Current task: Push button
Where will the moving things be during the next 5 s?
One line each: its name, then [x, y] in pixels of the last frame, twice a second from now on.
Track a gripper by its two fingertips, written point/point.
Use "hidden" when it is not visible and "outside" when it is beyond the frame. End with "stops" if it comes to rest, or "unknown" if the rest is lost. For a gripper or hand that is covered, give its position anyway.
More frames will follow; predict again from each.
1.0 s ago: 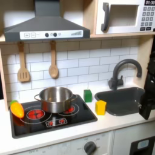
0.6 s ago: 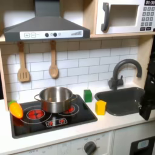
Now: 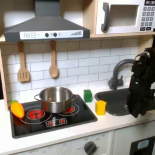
gripper: [134, 114]/[138, 112] [119, 103]/[119, 103] [104, 91]/[104, 91] [90, 79]/[90, 79] [79, 70]/[79, 70] [74, 61]/[74, 61] [69, 52]/[69, 52] [64, 43]/[64, 43] [58, 39]/[58, 39] [56, 38]/[56, 38] [55, 33]/[55, 33]

